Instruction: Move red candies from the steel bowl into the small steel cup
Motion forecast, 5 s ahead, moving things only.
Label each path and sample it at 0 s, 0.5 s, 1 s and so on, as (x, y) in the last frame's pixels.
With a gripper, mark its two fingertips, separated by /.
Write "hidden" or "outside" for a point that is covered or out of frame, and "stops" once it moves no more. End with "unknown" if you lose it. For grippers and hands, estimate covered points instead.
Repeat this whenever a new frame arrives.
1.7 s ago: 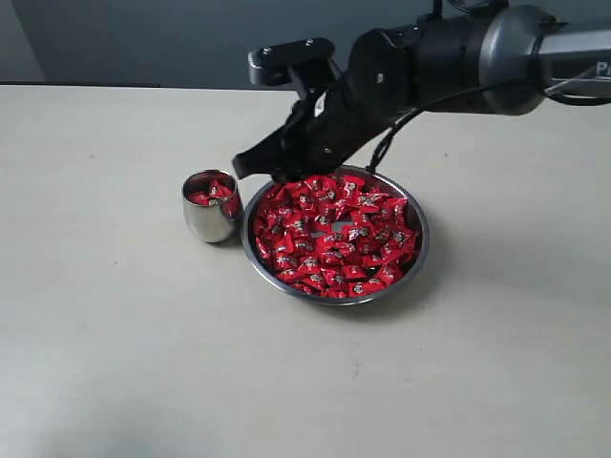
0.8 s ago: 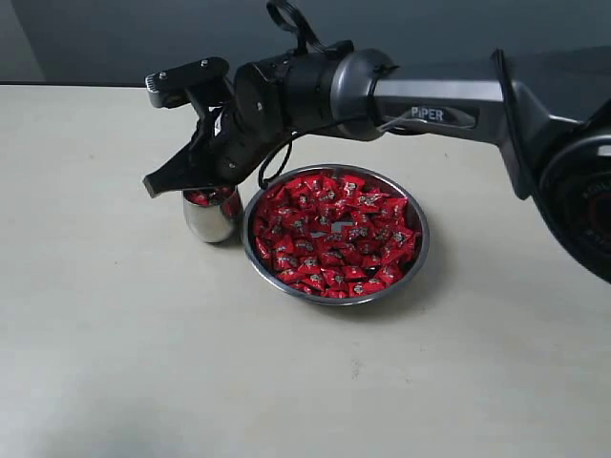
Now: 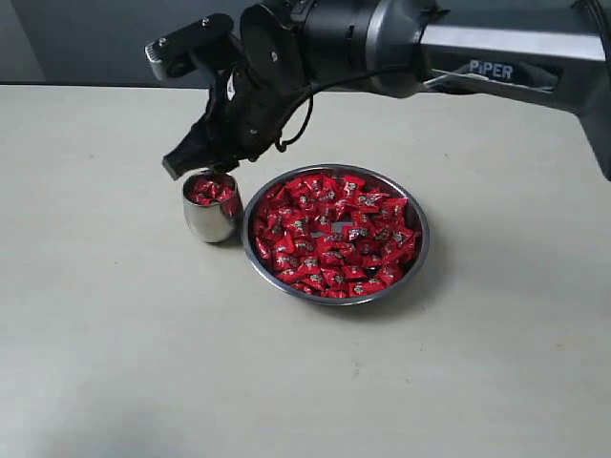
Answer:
robot's right gripper: (204, 164)/(232, 146) (341, 215)/(368, 198) (351, 245)/(379, 230) (357, 249)/(378, 227) (361, 258)/(375, 237) (373, 239)/(373, 239) (354, 215)/(354, 215) (230, 165)/(230, 165) (204, 191)/(204, 191) (210, 197)/(210, 197) (199, 201)/(222, 189)

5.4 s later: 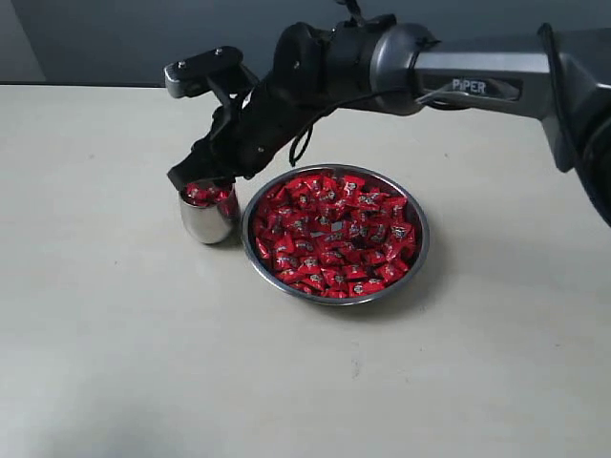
robot's right gripper: (193, 184)/(219, 170) (209, 149)/(237, 134) (322, 186)/(350, 171) (368, 216)/(393, 199) (367, 212)/(391, 194) (365, 227)/(389, 211) (356, 239)/(387, 217) (367, 230)/(383, 219) (366, 205)/(380, 195) (355, 197)/(370, 188) (278, 193)/(293, 181)

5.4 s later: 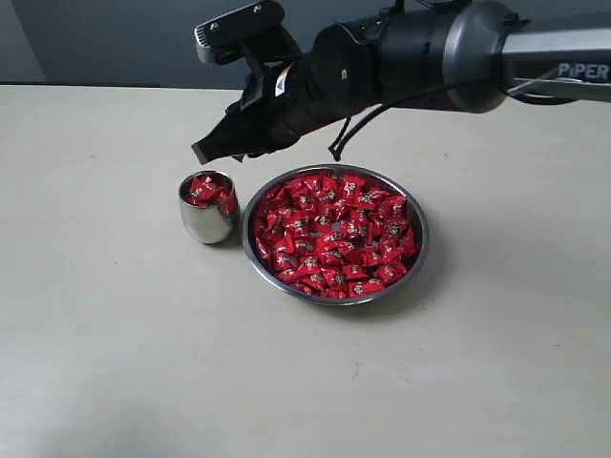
robot's right gripper: (229, 141)/(246, 132) (197, 171)/(214, 163) (201, 189)/(224, 174) (188, 154)/(230, 127) (233, 172)/(252, 159) (325, 197)/(325, 197) (414, 188)/(414, 188) (500, 146)/(500, 146) (596, 182)/(596, 182) outside outside

